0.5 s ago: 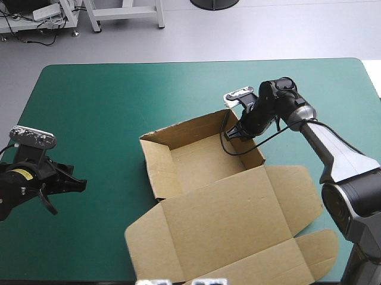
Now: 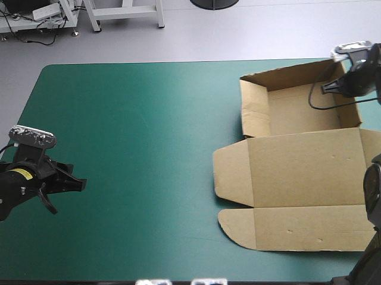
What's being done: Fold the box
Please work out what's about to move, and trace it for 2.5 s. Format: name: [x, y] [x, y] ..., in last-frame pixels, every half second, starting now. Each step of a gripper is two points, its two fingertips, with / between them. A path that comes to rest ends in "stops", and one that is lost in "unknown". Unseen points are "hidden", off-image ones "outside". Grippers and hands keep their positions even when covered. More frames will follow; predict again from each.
open cardboard box: [306, 156] [315, 162] stops
right gripper: [323, 90]/[330, 87] [341, 103]/[346, 99] [349, 97]/[353, 93] [334, 102]/[334, 93] [315, 111]/[311, 96] [312, 191]/[314, 168]

